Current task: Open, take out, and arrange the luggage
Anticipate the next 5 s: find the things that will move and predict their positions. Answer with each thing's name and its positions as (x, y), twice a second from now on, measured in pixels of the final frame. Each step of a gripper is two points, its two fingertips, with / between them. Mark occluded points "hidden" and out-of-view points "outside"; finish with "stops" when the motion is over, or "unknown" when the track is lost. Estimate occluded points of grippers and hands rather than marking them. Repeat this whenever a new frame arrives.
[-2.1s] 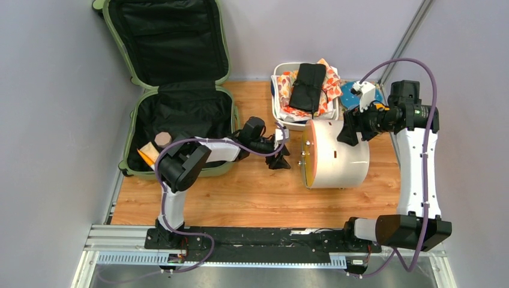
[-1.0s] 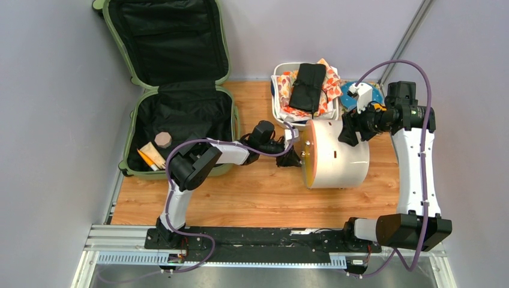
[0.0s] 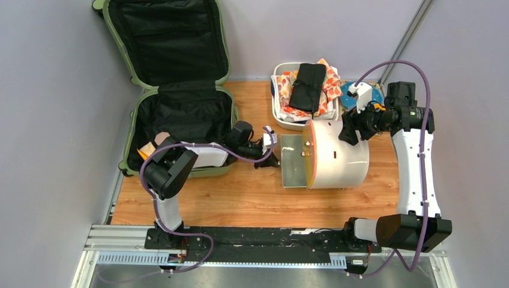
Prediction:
small round pink jar: (163, 139) (163, 139) (163, 139) (163, 139) (164, 140) (165, 139) (178, 131) (191, 124) (266, 138) (292, 153) (296, 162)
robot's left gripper: (278, 163)/(278, 164) (249, 130)/(254, 142) (160, 120)/(173, 121) (150, 156)/(164, 151) (150, 145)/(166, 141) (156, 142)/(172, 140) (165, 137)/(174, 136) (185, 122)/(190, 122) (264, 134)/(268, 135) (292, 147)/(296, 149) (296, 155)/(302, 157)
robot's right gripper: (340, 137)/(352, 128) (340, 138)/(355, 127) (344, 120)/(361, 109) (342, 120)/(360, 110) (341, 120)/(359, 111) (340, 121)/(357, 112) (340, 121)/(357, 112) (339, 126)/(356, 116) (337, 127)/(354, 116) (335, 130)/(352, 119) (335, 131)/(352, 120)

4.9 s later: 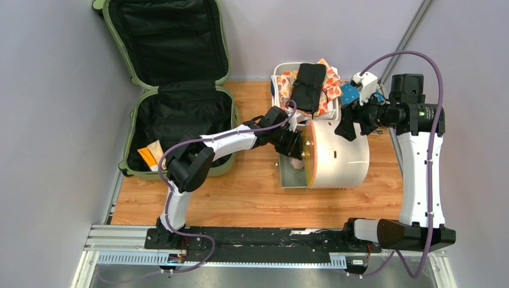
grey-green drawer: (294, 162) (296, 162) (296, 162) (296, 162) (296, 162) (296, 162) (296, 162) (296, 162) (310, 160) (317, 158) (319, 158)
robot's left gripper: (297, 155)/(301, 157) (291, 146)/(302, 150) (277, 161)/(280, 170) (301, 168)/(301, 168) (299, 174)/(299, 174) (297, 161)/(298, 178) (290, 152)/(291, 158) (275, 168)/(275, 168) (292, 164)/(292, 164) (301, 158)/(302, 159) (293, 145)/(297, 153)
robot's right gripper: (335, 131)/(352, 120) (336, 131)/(352, 120) (336, 132)/(352, 120) (336, 133)/(352, 121) (337, 133)/(353, 121) (337, 134)/(354, 122) (337, 136)/(354, 124) (338, 142)/(354, 131) (340, 139)/(352, 131) (339, 137)/(351, 129) (358, 118)/(377, 114)

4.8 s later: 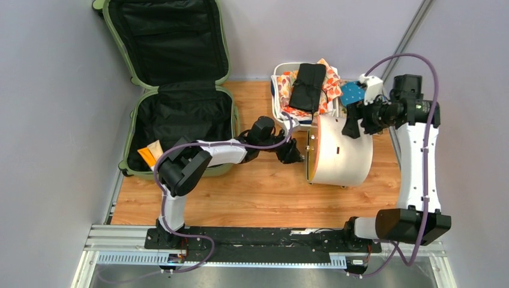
yellow drawer: (324, 152) (323, 152) (322, 152) (320, 152) (320, 152) (320, 152) (320, 152) (318, 149) (308, 147) (299, 147) (297, 148)
salmon orange drawer: (328, 147) (327, 147) (326, 147) (323, 147) (323, 147) (323, 147) (323, 147) (322, 145) (320, 142) stops
robot's left gripper: (300, 153)/(303, 159) (298, 140)/(300, 150) (303, 145)/(305, 154) (303, 150)/(305, 157) (303, 149)/(305, 157) (303, 148)/(305, 156) (305, 150)/(306, 153) (303, 146)/(303, 146) (290, 148)/(290, 148) (279, 150)/(279, 150) (252, 132)/(259, 143)
robot's right gripper: (343, 132)/(360, 125) (359, 126)/(376, 126) (351, 127)/(362, 129) (348, 127)/(360, 129) (348, 129)/(362, 129) (348, 133)/(363, 132) (348, 133)/(361, 133) (348, 124)/(359, 125) stops

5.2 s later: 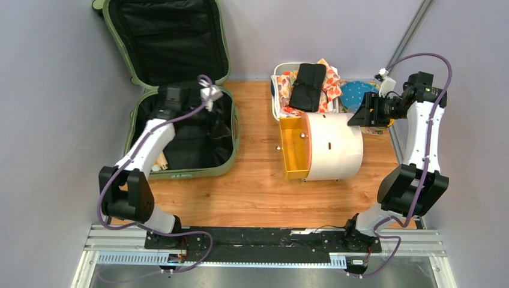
beige tube with gold cap: (157, 154) (157, 154) (159, 152) (172, 138) (210, 112) (254, 114) (292, 116) (290, 126) (293, 134) stops
robot's left gripper: (223, 124)/(231, 133) (160, 158)/(176, 154) (155, 167)/(170, 162) (171, 154)/(178, 151) (219, 120)/(226, 119) (278, 133)/(284, 133) (292, 134)/(298, 133) (293, 138)/(305, 137) (279, 134)/(288, 136) (281, 117)/(286, 132) (292, 117)/(293, 133)

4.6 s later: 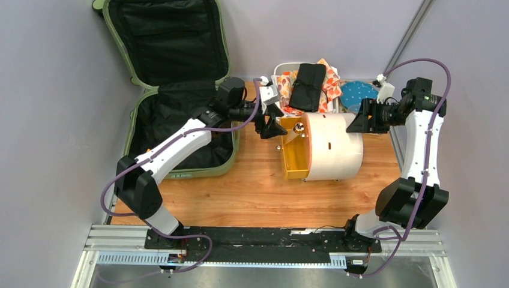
yellow drawer: (297, 148) (297, 148) (297, 148) (297, 148) (297, 148) (297, 148) (297, 148) (299, 148) (303, 147) (314, 147) (314, 147)
beige tube with gold cap: (293, 134) (293, 134) (294, 134) (294, 134) (292, 137) (292, 135) (292, 147) (295, 152) (297, 151) hidden hidden
robot's left gripper: (285, 116)/(288, 132) (295, 116)/(296, 132) (304, 121)/(304, 134) (304, 122)/(305, 129) (299, 124)/(301, 130) (301, 131)/(299, 139) (303, 131)/(296, 152) (270, 151)/(270, 152) (292, 142)/(292, 143) (303, 141)/(304, 146) (293, 143)/(295, 150)

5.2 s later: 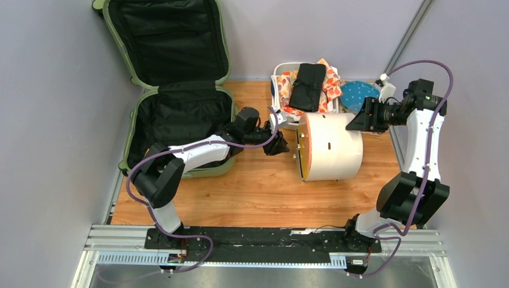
robot's left gripper: (288, 145)/(290, 150) (293, 150)/(296, 153) (299, 152)/(300, 154) (301, 154)/(302, 156) (285, 154)/(285, 154) (298, 152)/(298, 152) (282, 151)/(286, 155) (291, 126)/(295, 139) (300, 129)/(302, 140) (304, 130)/(305, 138) (302, 137)/(302, 138)

